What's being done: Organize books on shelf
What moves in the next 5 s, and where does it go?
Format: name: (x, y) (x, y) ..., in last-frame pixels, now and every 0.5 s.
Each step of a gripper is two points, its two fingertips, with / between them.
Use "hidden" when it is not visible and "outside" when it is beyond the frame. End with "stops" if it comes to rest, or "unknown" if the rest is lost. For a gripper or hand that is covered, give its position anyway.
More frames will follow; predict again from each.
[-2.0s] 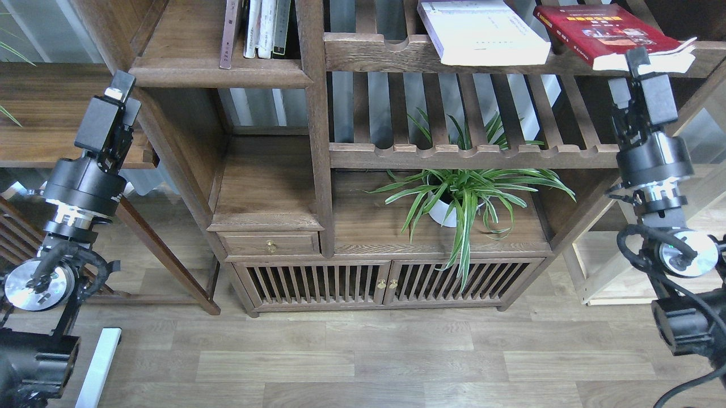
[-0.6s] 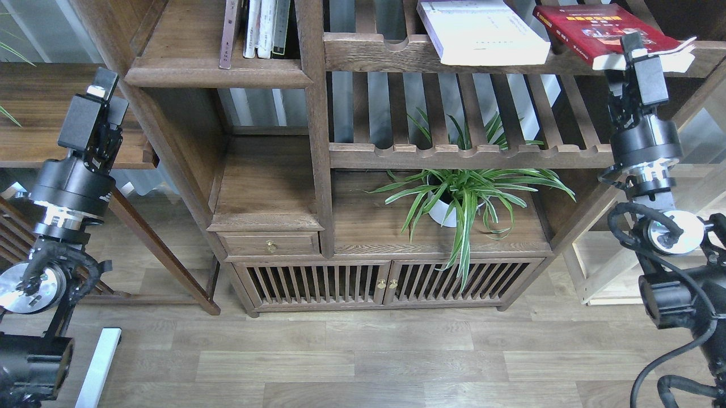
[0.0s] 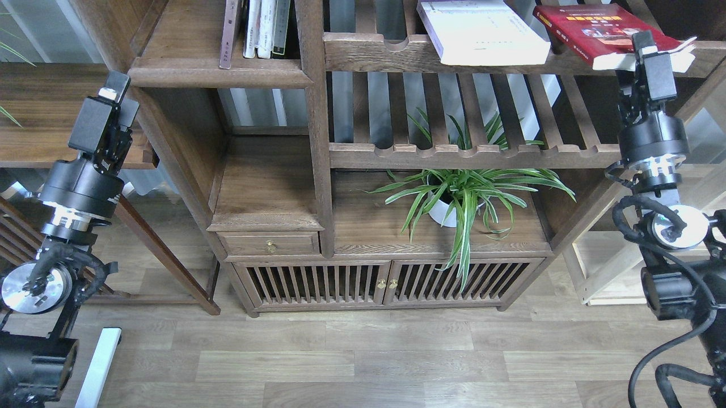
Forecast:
red book: (608, 33) (608, 33) (607, 26) (603, 24) (598, 28) (594, 30) (592, 25) (603, 19) (654, 7) (669, 34) (672, 72)
robot's left gripper: (103, 70)/(173, 100) (101, 71)/(171, 101) (101, 71)/(171, 101) (97, 75)/(167, 104) (102, 79)/(171, 108) (106, 82)/(173, 110) (103, 85)/(170, 113) (103, 85)/(171, 113) (110, 96)/(175, 123) (111, 106)/(174, 131) (117, 121)/(178, 143)
robot's right gripper: (665, 47)/(599, 61) (659, 39)/(610, 49) (661, 33)/(644, 36) (648, 40)/(635, 42) (650, 49)/(615, 57) (650, 46)/(604, 58) (626, 30)/(602, 37) (626, 41)/(620, 42) (692, 23)/(686, 24) (690, 70)/(684, 70) (674, 141)/(669, 140)

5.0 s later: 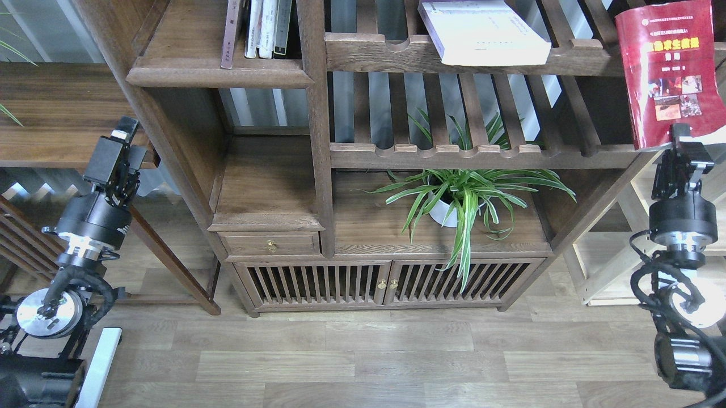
red book: (672, 74) (657, 138) (603, 207) (521, 221) (436, 219) (368, 229) (344, 248) (320, 267) (311, 280) (309, 287) (303, 289)
robot's left gripper: (118, 121)/(178, 144) (147, 131)/(204, 154) (177, 168)/(228, 193) (227, 211)/(270, 239) (252, 234)/(292, 251) (270, 248)/(309, 263) (283, 266)/(322, 284) (293, 273)/(331, 291) (306, 275)/(326, 285) (314, 286)/(315, 286) (307, 287)/(308, 288)
robot's right gripper: (674, 142)/(669, 142) (663, 201)/(658, 201) (612, 234)/(607, 234) (532, 245)/(528, 246) (457, 237)/(453, 238) (398, 243)/(394, 245) (366, 262)/(363, 265) (352, 275)/(348, 279) (350, 284)/(346, 288) (347, 294)/(342, 299) (367, 284)/(334, 321)

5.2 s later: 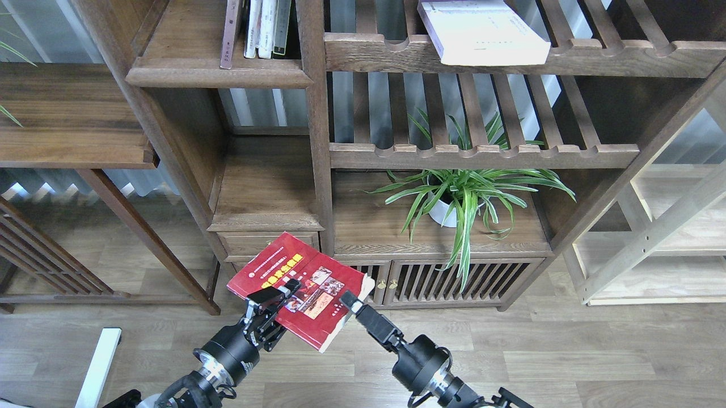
red book: (301, 290) (272, 271) (255, 264) (230, 251) (206, 209) (172, 158) (122, 100) (100, 40) (127, 11) (167, 6) (179, 5)
robot's left gripper: (304, 287)/(304, 287) (275, 265)/(276, 266) (259, 256)/(260, 257) (243, 255)/(245, 256) (212, 197)/(213, 198) (186, 156)/(187, 157) (131, 102)/(132, 103) (101, 19)/(102, 21) outside outside outside
robot's right gripper: (373, 280)/(339, 318) (418, 268)/(381, 297) (444, 256)/(405, 280) (454, 242)/(414, 264) (471, 228)/(430, 248) (485, 209)/(444, 226) (496, 213)/(455, 229) (499, 222)/(458, 238) (502, 226)/(461, 242) (516, 229)/(475, 245) (524, 230)/(482, 246)

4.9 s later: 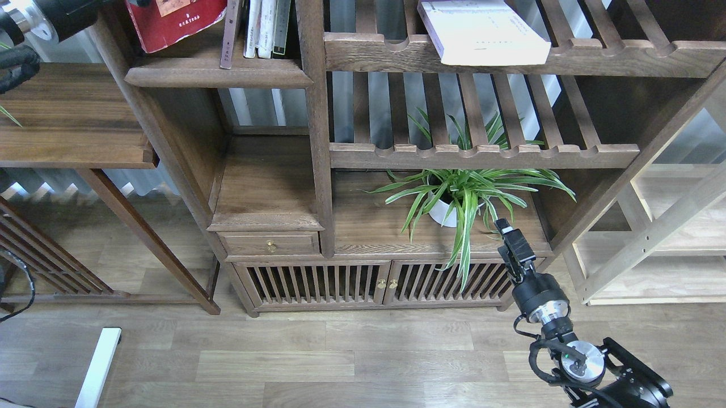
red book: (176, 5) (195, 5) (202, 7) (206, 11) (208, 14) (209, 16) stops
robot's left gripper: outside outside outside outside outside outside outside outside outside outside (147, 36)/(212, 80)
robot's right gripper: (524, 229)/(482, 246) (528, 239)/(486, 255) (531, 244)/(489, 260) (533, 250)/(491, 266) (537, 266)/(495, 282) (537, 273)/(496, 290) (535, 276)/(494, 292) (537, 274)/(496, 290) (530, 262)/(489, 279) (526, 232)/(483, 250) (499, 156)/(451, 181)

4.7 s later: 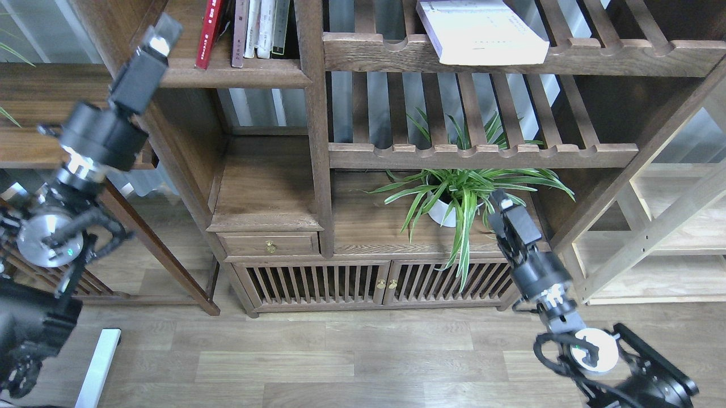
white book: (482, 31) (482, 31) (482, 31) (482, 31) (482, 31) (482, 31) (482, 31) (482, 28) (482, 24) (481, 20) (463, 17)
robot's left gripper: (145, 7)/(213, 58) (146, 41)/(210, 84) (146, 43)/(210, 86) (149, 46)/(213, 87) (147, 46)/(211, 87) (152, 49)/(215, 91) stops
robot's right gripper: (515, 191)/(469, 211) (495, 106)/(443, 135) (495, 77)/(441, 107) (500, 47)/(443, 78) (501, 46)/(445, 75) (501, 29)/(444, 59) (509, 26)/(452, 56) (519, 23)/(461, 51) (507, 27)/(468, 46) (499, 29)/(481, 38) (505, 38)/(493, 43)

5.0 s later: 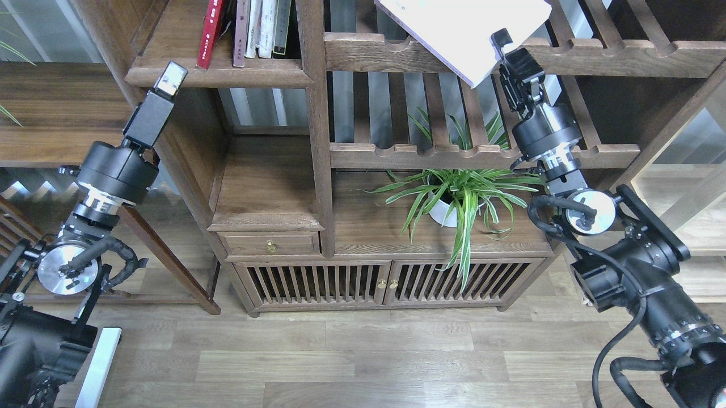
white book: (463, 17) (498, 37) (491, 63) (469, 78) (444, 119) (401, 173) (358, 224) (336, 237) (325, 249) (315, 260) (311, 267)
robot's left gripper: (151, 53)/(214, 94) (154, 55)/(216, 96) (156, 56)/(217, 97) (153, 56)/(215, 97) (167, 77)/(224, 117) (211, 193)/(258, 225) (273, 248)/(317, 277) (289, 255)/(333, 281) (290, 253)/(329, 276) (314, 265)/(336, 277) (326, 270)/(327, 270)
robot's right gripper: (505, 38)/(494, 44) (535, 71)/(522, 76) (537, 63)/(509, 75) (515, 72)/(512, 74) (518, 132)/(515, 133) (493, 202)/(490, 203) (401, 207)/(398, 209) (385, 217)/(381, 219) (369, 231)/(364, 234) (365, 237)/(360, 240) (360, 244)/(352, 250)

